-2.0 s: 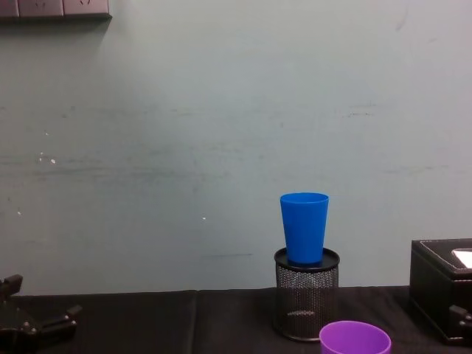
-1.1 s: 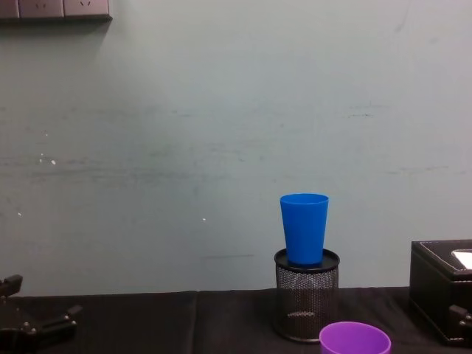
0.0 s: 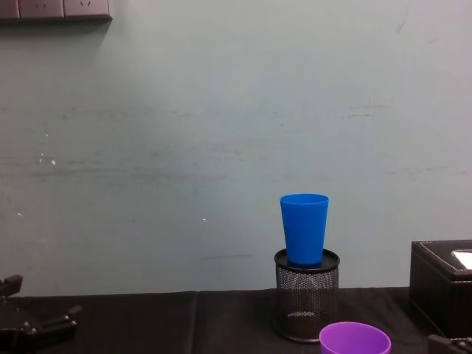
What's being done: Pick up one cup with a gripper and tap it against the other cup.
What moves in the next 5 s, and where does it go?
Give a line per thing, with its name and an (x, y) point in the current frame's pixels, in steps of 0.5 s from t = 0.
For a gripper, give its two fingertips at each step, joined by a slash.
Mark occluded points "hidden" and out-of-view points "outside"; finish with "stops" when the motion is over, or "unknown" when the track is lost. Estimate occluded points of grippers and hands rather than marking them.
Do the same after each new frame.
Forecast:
purple plastic cup: (355, 348) (355, 348) (355, 348) (355, 348) (355, 347) (351, 300) (347, 248) (345, 237) (344, 230) stops
right gripper: (431, 343)/(471, 311) (364, 351)/(410, 328) (334, 353)/(380, 334) (327, 353)/(371, 333) (320, 353)/(363, 333) (314, 294)/(356, 275) (310, 229)/(352, 214) (308, 218)/(350, 204) (308, 211)/(350, 198) stops

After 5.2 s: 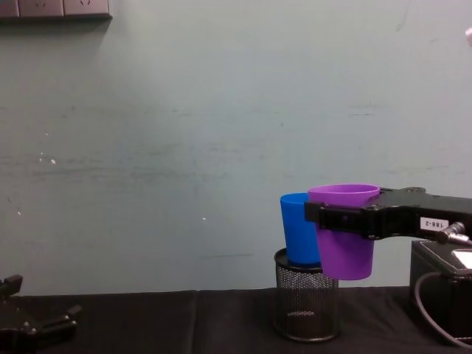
purple plastic cup: (344, 231) (344, 231) (344, 231) (344, 231) (344, 231) (344, 231) (342, 231) (336, 233) (330, 236) (325, 232) (321, 224)
right gripper: (308, 212)/(350, 199) (308, 212)/(350, 199) (308, 212)/(350, 199) (308, 212)/(350, 199) (308, 212)/(350, 199) (308, 212)/(350, 199) (305, 212)/(347, 200) (301, 213)/(341, 202) (298, 218)/(336, 207) (295, 216)/(331, 205) (291, 208)/(326, 198)

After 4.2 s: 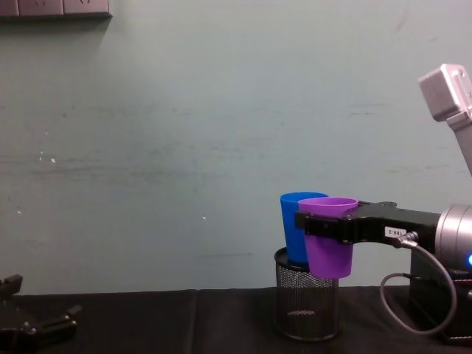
purple plastic cup: (328, 237) (324, 229) (319, 221) (316, 217) (314, 214) stops
right gripper: (297, 220)/(333, 209) (293, 213)/(329, 202) (289, 206)/(324, 196) (287, 201)/(321, 192) (285, 198)/(319, 189) stops

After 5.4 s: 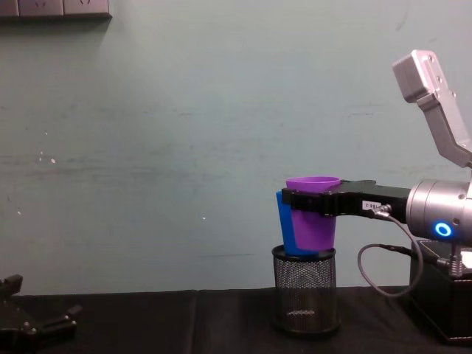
purple plastic cup: (313, 212) (313, 212) (313, 212) (312, 212) (324, 251) (338, 300) (351, 335) (355, 345) (352, 346) stops
right gripper: (284, 196)/(319, 188) (284, 196)/(319, 188) (284, 196)/(319, 188) (283, 196)/(317, 187) (291, 236)/(329, 223) (302, 287)/(344, 267) (312, 331)/(357, 307) (316, 352)/(360, 327) (312, 353)/(356, 329) (310, 353)/(355, 332) (307, 353)/(360, 330)

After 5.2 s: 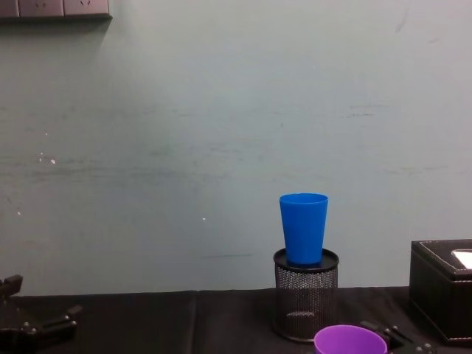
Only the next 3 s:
right gripper: (304, 353)/(364, 328) (320, 283)/(378, 255) (349, 275)/(405, 246) (382, 282)/(436, 253) (415, 290)/(466, 260) (421, 291)/(471, 261) (421, 291)/(471, 261)

